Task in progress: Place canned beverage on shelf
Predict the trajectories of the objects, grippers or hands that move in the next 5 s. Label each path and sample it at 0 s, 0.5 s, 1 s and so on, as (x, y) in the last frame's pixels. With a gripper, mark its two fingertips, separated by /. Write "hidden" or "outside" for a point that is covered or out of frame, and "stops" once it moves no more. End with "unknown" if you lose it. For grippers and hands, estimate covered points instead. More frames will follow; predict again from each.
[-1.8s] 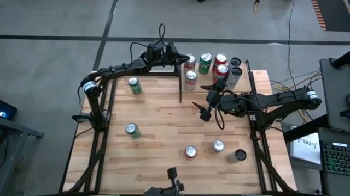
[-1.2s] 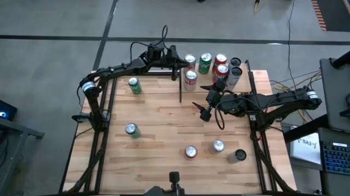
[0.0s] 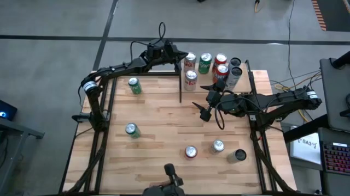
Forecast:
robot's left gripper: (188, 54)/(188, 54) (187, 55)/(187, 55) (186, 55)/(186, 55) (184, 61)/(184, 61) (169, 68)/(169, 68) (165, 73)/(165, 73) stops
robot's right gripper: (193, 102)/(200, 87) (193, 102)/(200, 87) (193, 102)/(200, 87) (193, 100)/(200, 86) (195, 78)/(197, 75) (192, 54)/(192, 54) (191, 58)/(191, 58) (192, 59)/(192, 59) (194, 59)/(194, 59) (196, 57)/(196, 57) (198, 58)/(198, 58)

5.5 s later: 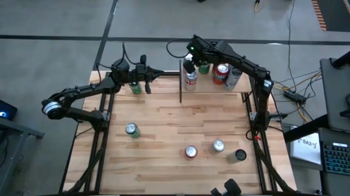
robot's right gripper: (196, 59)/(196, 59) (196, 58)/(196, 58) (191, 64)/(191, 64) (189, 63)/(189, 63) (191, 61)/(191, 61) (190, 61)/(190, 61) (187, 61)/(187, 61) (186, 80)/(186, 80) (195, 89)/(195, 89) (195, 84)/(195, 84) (192, 79)/(192, 79)

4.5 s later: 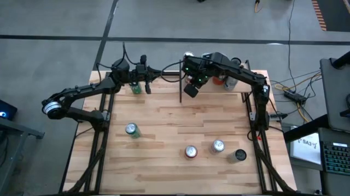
robot's left gripper: (164, 72)/(164, 72) (164, 72)/(164, 72) (164, 72)/(164, 72) (164, 72)/(164, 72) (164, 72)/(164, 72) (164, 72)/(164, 72) (166, 78)/(166, 78) (171, 101)/(171, 101) (174, 114)/(174, 114) (176, 122)/(176, 122) (179, 133)/(179, 133)
robot's right gripper: (195, 84)/(195, 84) (192, 79)/(192, 79) (191, 76)/(191, 76) (189, 74)/(189, 74) (190, 75)/(190, 75) (193, 76)/(193, 76) (190, 87)/(190, 87) (191, 103)/(191, 103) (206, 115)/(206, 115) (208, 131)/(208, 131) (212, 146)/(212, 146)

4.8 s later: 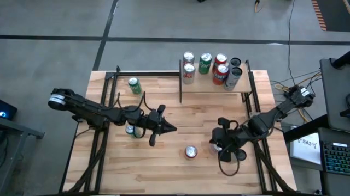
tall silver can with black top: (237, 156) hidden hidden hidden hidden hidden hidden hidden hidden hidden (198, 114)
robot's left gripper: (177, 129)/(177, 129) (179, 133)/(179, 133) (179, 132)/(179, 132) (179, 132)/(179, 132) (179, 132)/(179, 132) (179, 132)/(179, 132) (179, 132)/(179, 132) (179, 132)/(179, 132) (179, 133)/(179, 133) (180, 126)/(180, 128) (178, 112)/(180, 124)
robot's right gripper: (210, 142)/(210, 142) (216, 150)/(216, 150) (237, 155)/(237, 155) (243, 155)/(245, 153) (239, 159)/(249, 150) (238, 159)/(249, 149) (235, 161)/(246, 152) (235, 160)/(243, 154) (241, 152)/(248, 147) (225, 130)/(232, 125) (202, 119)/(207, 112)

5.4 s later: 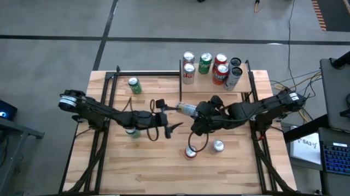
tall silver can with black top: (189, 110) (185, 109) (184, 113) (183, 118) (177, 115) (174, 113) (175, 112) (182, 108) (206, 99) (230, 92) (239, 95)
robot's left gripper: (180, 109)/(183, 122) (184, 103)/(188, 114) (187, 104)/(190, 112) (186, 111)/(189, 121) (181, 112)/(183, 123) (180, 106)/(183, 116) (181, 105)/(184, 116) (180, 103)/(185, 118) (180, 102)/(185, 118) (180, 102)/(185, 118) (171, 98)/(175, 115)
robot's right gripper: (193, 115)/(198, 107) (190, 114)/(195, 106) (188, 115)/(194, 106) (198, 111)/(206, 95) (193, 127)/(199, 110) (182, 125)/(189, 108) (166, 116)/(174, 100) (169, 110)/(174, 100) (197, 94)/(203, 86) (223, 87)/(230, 81) (237, 85)/(243, 79)

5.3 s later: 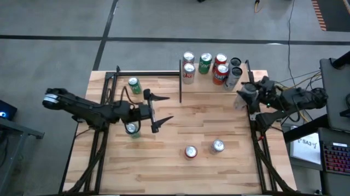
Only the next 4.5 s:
tall silver can with black top: (244, 96) (218, 111) (205, 118) (197, 122) (196, 119) (195, 114) stops
robot's left gripper: (170, 98)/(174, 115) (191, 108)/(193, 125) (197, 113)/(199, 128) (198, 116)/(198, 130) (196, 112)/(198, 122) (193, 109)/(196, 118) stops
robot's right gripper: (231, 93)/(235, 86) (206, 115)/(208, 105) (194, 122)/(195, 112) (187, 125)/(188, 114) (188, 123)/(191, 109) (196, 119)/(199, 104) (196, 120)/(200, 105) (197, 121)/(201, 106) (196, 123)/(199, 108) (195, 118)/(197, 108)

